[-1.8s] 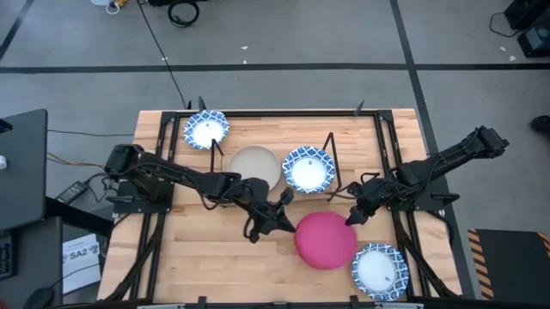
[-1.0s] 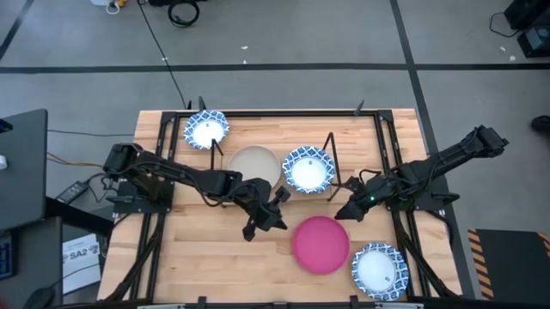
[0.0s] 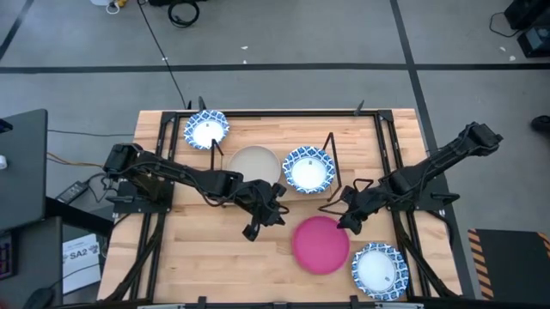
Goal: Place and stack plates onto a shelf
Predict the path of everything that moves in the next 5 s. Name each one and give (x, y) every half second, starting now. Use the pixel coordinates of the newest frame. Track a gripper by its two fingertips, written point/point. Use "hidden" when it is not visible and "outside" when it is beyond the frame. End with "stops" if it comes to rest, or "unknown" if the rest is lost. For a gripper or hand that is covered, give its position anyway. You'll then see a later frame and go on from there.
pink plate: (321, 245) (321, 245) (323, 246) (326, 248) (327, 248) (322, 247) (313, 248) (302, 247) (284, 234) (269, 181) (266, 138)
robot's left gripper: (284, 223)/(284, 223) (284, 221)/(284, 221) (284, 221)/(284, 221) (284, 221)/(284, 221) (284, 220)/(284, 220) (284, 220)/(284, 221) (284, 218)/(284, 219) (268, 200)/(268, 200) (235, 181)/(235, 181) (203, 165)/(203, 165) (193, 156)/(193, 156)
robot's right gripper: (337, 227)/(339, 222) (336, 223)/(340, 216) (337, 226)/(341, 219) (338, 227)/(341, 221) (339, 225)/(340, 224) (333, 223)/(333, 222) (325, 224)/(325, 224) (314, 227)/(314, 227) (297, 213)/(297, 213) (284, 157)/(284, 157) (290, 117)/(291, 116)

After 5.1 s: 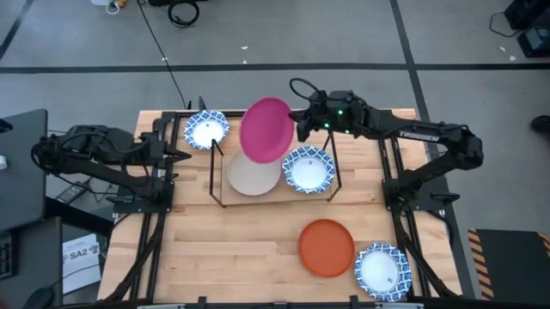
pink plate: (266, 130) (252, 152) (251, 160) (253, 164) (254, 167) stops
robot's left gripper: (193, 156)/(193, 156) (192, 157)/(192, 157) (192, 157)/(192, 157) (192, 157)/(192, 157) (192, 157)/(192, 157) (192, 157)/(192, 157) (192, 157)/(192, 158) (192, 150)/(192, 150) (189, 127)/(189, 127) (194, 119)/(194, 120) (187, 119)/(187, 119)
robot's right gripper: (289, 115)/(289, 115) (270, 134)/(270, 133) (267, 142)/(268, 142) (269, 147)/(269, 146) (271, 149)/(272, 148) (270, 149)/(271, 148) (269, 150)/(272, 146) (269, 149)/(273, 145) (277, 133)/(279, 127) (283, 132)/(284, 126) (287, 135)/(288, 128)

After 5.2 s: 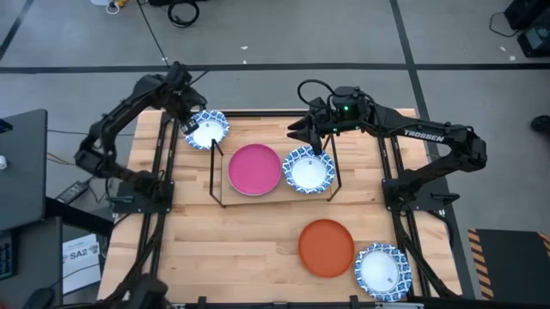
blue-rimmed paper bowl: (206, 130) (206, 130) (206, 130) (206, 130) (206, 129) (207, 128) (207, 125) (206, 121) (210, 112) (218, 101) (225, 90)
robot's left gripper: (190, 120)/(190, 120) (196, 113)/(198, 115) (189, 111)/(196, 116) (192, 110)/(199, 114) (195, 118)/(202, 122) (197, 119)/(201, 122) (199, 120)/(199, 121) (198, 116)/(198, 116) (194, 101)/(194, 101) (190, 82)/(190, 82) (206, 78)/(207, 78)
robot's right gripper: (287, 135)/(288, 129) (289, 138)/(290, 132) (289, 139)/(290, 132) (289, 139)/(290, 132) (289, 139)/(290, 132) (289, 138)/(290, 132) (289, 138)/(290, 132) (289, 137)/(290, 131) (289, 134)/(290, 128) (291, 121)/(294, 115) (292, 109)/(297, 104)

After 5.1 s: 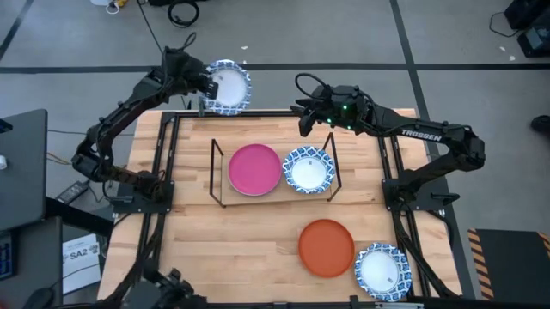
blue-rimmed paper bowl: (226, 88) (250, 107) (259, 122) (260, 123) (261, 123) (261, 121) (262, 119) (265, 121) (276, 129) (287, 138) (296, 148)
robot's left gripper: (212, 80)/(212, 80) (237, 95)/(237, 95) (247, 107)/(247, 107) (250, 108)/(250, 108) (250, 107)/(250, 107) (251, 106)/(251, 106) (251, 105)/(251, 105) (251, 105)/(251, 105) (250, 104)/(253, 107) (252, 108)/(254, 111) (254, 113)/(256, 117)
robot's right gripper: (291, 107)/(296, 102) (287, 104)/(292, 99) (280, 110)/(284, 105) (278, 117)/(281, 111) (278, 118)/(280, 113) (278, 117)/(281, 113) (279, 116)/(280, 114) (280, 115)/(280, 115) (287, 114)/(287, 114) (299, 121)/(299, 121) (308, 135)/(308, 135)

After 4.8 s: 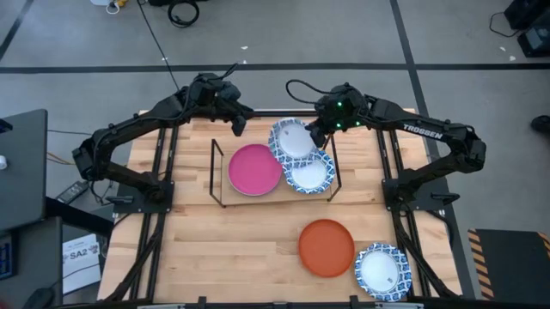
blue-rimmed paper bowl: (293, 142) (301, 156) (305, 163) (307, 165) stops
robot's left gripper: (253, 112)/(256, 115) (256, 116)/(258, 120) (257, 118)/(259, 122) (257, 118)/(259, 122) (257, 118)/(259, 122) (257, 118)/(259, 122) (257, 119)/(259, 123) (254, 137)/(255, 142) (256, 163)/(257, 169) (247, 190)/(247, 197) (247, 201)/(248, 208)
robot's right gripper: (305, 128)/(305, 128) (310, 138)/(310, 138) (314, 147)/(314, 147) (315, 148)/(316, 147) (315, 148)/(316, 146) (318, 138)/(322, 133) (308, 133)/(312, 128) (303, 151)/(304, 144) (313, 174)/(313, 166) (330, 209)/(330, 200) (344, 229)/(345, 220)

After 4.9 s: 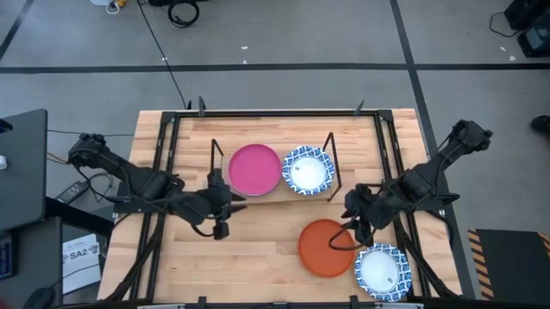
orange plate: (327, 248) (327, 248) (327, 248) (327, 248) (327, 248) (324, 250) (322, 253) (316, 254) (299, 245) (283, 224) (276, 207)
robot's left gripper: (245, 200)/(246, 207) (250, 205)/(251, 211) (250, 205)/(251, 211) (250, 205)/(251, 211) (250, 204)/(251, 211) (250, 204)/(251, 211) (250, 204)/(251, 211) (252, 205)/(254, 212) (254, 203)/(255, 209) (256, 192)/(258, 198) (254, 181)/(257, 187)
robot's right gripper: (341, 227)/(342, 218) (349, 228)/(352, 221) (349, 229)/(351, 222) (345, 227)/(348, 221) (340, 228)/(343, 221) (339, 232)/(342, 227) (335, 232)/(335, 232) (327, 231)/(327, 231) (313, 224)/(313, 223) (299, 202)/(300, 201) (295, 184)/(295, 184)

